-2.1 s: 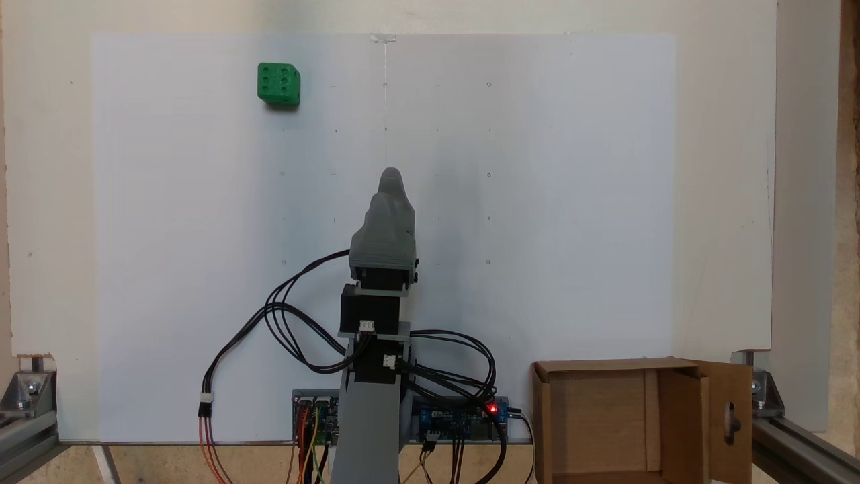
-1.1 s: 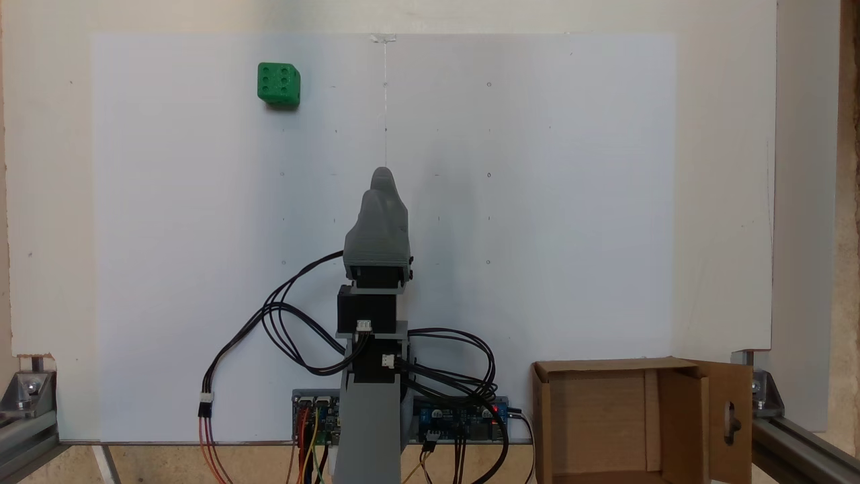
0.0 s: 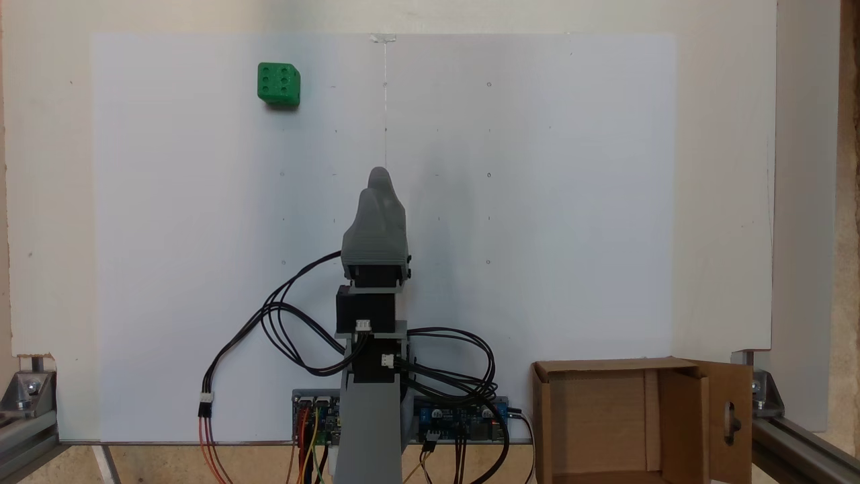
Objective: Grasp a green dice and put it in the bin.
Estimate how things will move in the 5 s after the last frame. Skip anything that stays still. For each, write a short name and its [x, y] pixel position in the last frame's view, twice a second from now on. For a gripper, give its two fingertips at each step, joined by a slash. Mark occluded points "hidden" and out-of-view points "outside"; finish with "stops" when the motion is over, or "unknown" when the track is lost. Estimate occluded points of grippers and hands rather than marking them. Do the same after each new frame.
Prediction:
gripper: [369, 196]/[375, 186] [375, 145]/[380, 159] [381, 128]/[381, 168] [386, 126]/[375, 182] [363, 114]/[349, 176] [318, 86]/[311, 148] [263, 60]/[258, 124] [266, 47]/[260, 109] [270, 42]/[264, 102] [281, 47]/[272, 104] [284, 51]/[275, 106]

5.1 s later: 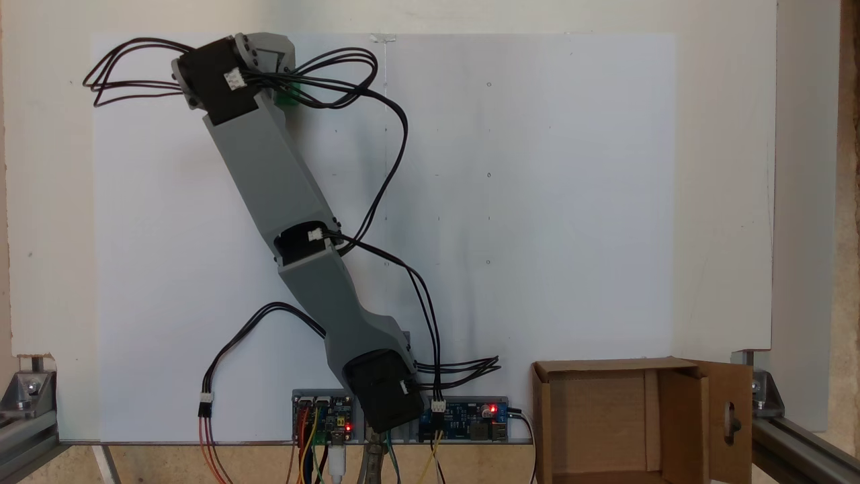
gripper: [285, 52]/[276, 107] [281, 41]/[272, 96] [280, 44]/[272, 98] [282, 50]/[273, 103] [284, 46]/[276, 98] [286, 54]/[279, 96] [286, 57]/[280, 94] [286, 68]/[281, 94] [306, 90]/[300, 115] [356, 85]/[344, 111] [470, 164]/[449, 185]

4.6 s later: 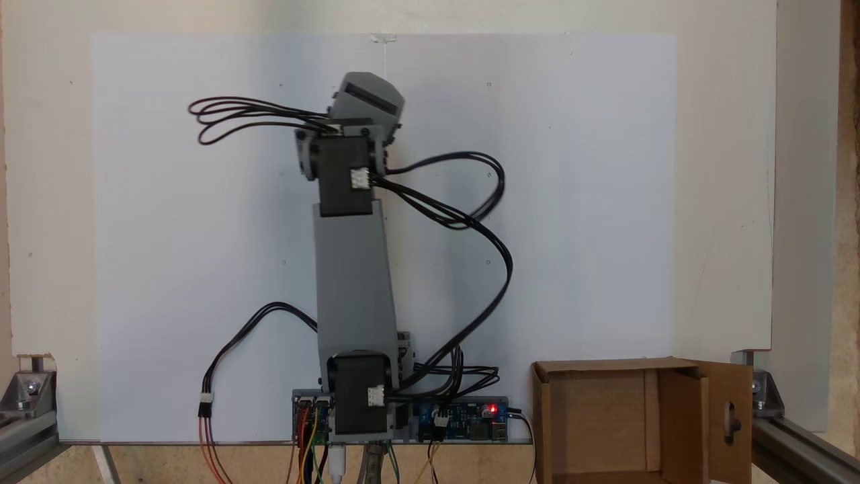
green dice: hidden hidden [560, 375] [593, 404] [629, 415] hidden hidden [632, 409] stops
gripper: [382, 87]/[368, 112] [487, 195]/[464, 215] [575, 324]/[545, 334] [629, 416]/[600, 418] [653, 418]/[621, 420] [687, 425]/[631, 428] [716, 338]/[651, 345] [520, 85]/[493, 139] [330, 80]/[339, 135] [381, 126]/[379, 165] [379, 147]/[378, 165]

